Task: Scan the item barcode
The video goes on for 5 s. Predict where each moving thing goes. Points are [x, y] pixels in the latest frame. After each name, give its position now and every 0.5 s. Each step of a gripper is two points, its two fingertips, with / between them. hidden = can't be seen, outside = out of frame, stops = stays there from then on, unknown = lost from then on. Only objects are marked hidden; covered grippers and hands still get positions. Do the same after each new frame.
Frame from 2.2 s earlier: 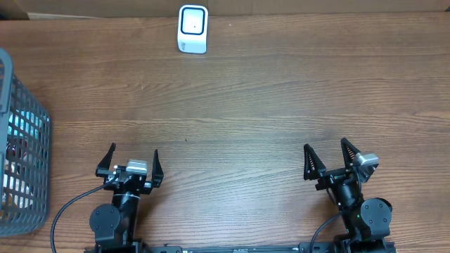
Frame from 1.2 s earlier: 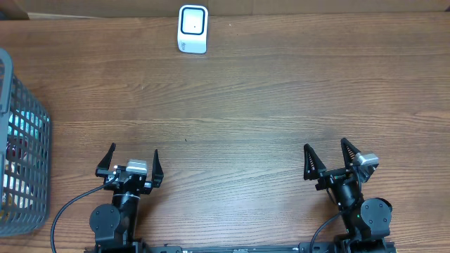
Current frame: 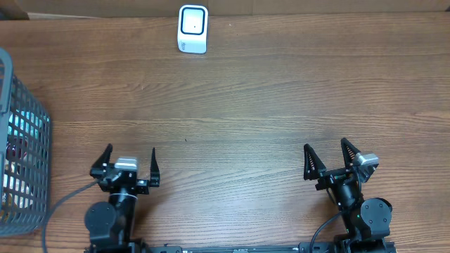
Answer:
robot's left gripper: [111, 145]/[152, 148] [99, 106]/[143, 109] [120, 85]/[157, 89] outside/[32, 64] outside outside outside outside outside [6, 171]/[13, 137] [9, 155]/[19, 122]

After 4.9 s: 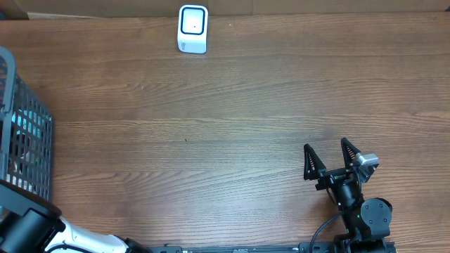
small dark jar with green lid: [18, 148] [18, 148] hidden hidden hidden [143, 69] [214, 104] [224, 114] stops
robot's left gripper: [8, 158]/[17, 126] [22, 161]/[36, 131] [27, 161]/[37, 140] outside/[6, 115] outside/[0, 40] [146, 74]/[171, 70] [207, 107]/[227, 109] [213, 114]/[238, 117] [197, 61]/[227, 59] [23, 54]/[56, 28] outside

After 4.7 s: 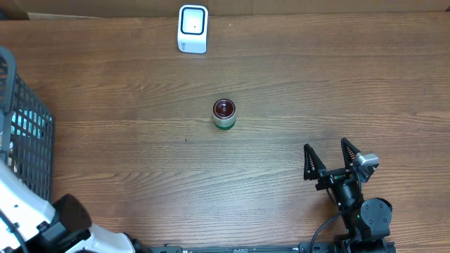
cream and brown snack pouch: [14, 180] [14, 180] [14, 180] [14, 180] [13, 179] [11, 177] [10, 176] hidden [59, 98] [132, 118] [166, 127]
robot's left gripper: outside outside outside outside/[5, 162] outside/[9, 153] [2, 171]/[6, 167] outside outside [83, 88]/[83, 88] [155, 114]/[156, 113] [156, 120]/[176, 113]

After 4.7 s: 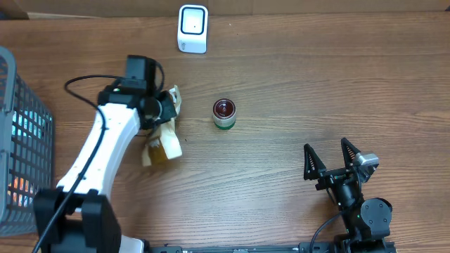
cream and brown snack pouch: [162, 126] [169, 128] [177, 129] stops
teal packet: [27, 124] [27, 124] [27, 124] [27, 124] [27, 124] [27, 124] [27, 124] [27, 124] [27, 124] [26, 124] [22, 133]
robot's left gripper: [164, 115]/[166, 114] [143, 107]/[169, 97] [0, 96]/[35, 62] outside outside outside/[11, 139] [5, 168]/[16, 139] [11, 157]/[19, 133] [10, 142]/[18, 119] [26, 135]/[30, 127] [26, 134]/[26, 134]

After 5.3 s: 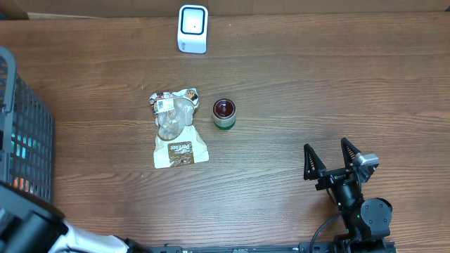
teal packet: [18, 146] [16, 153] [15, 155] [15, 155] [15, 155] hidden hidden hidden [131, 96] [146, 96] [161, 96]
robot's left gripper: outside outside outside [6, 175]/[18, 151] [13, 159]/[15, 156] [1, 154]/[2, 152] outside [74, 98]/[76, 97] [130, 106]/[132, 105] [160, 100]/[161, 99] [169, 102]/[170, 101]

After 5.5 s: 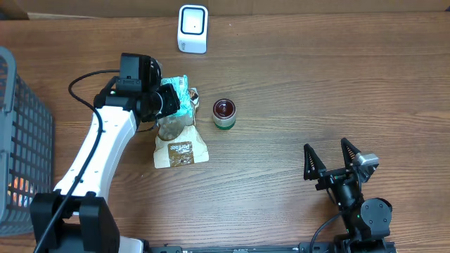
teal packet: [176, 96] [178, 95] [179, 94] [179, 93] [180, 97] [178, 106] stops
robot's left gripper: [174, 103]/[176, 102] [176, 101]/[178, 100] [179, 101]/[180, 101] [179, 100]/[181, 99] [180, 104]/[181, 104] [176, 110]/[193, 103] [127, 74]/[145, 63] outside outside outside [5, 196]/[15, 174]

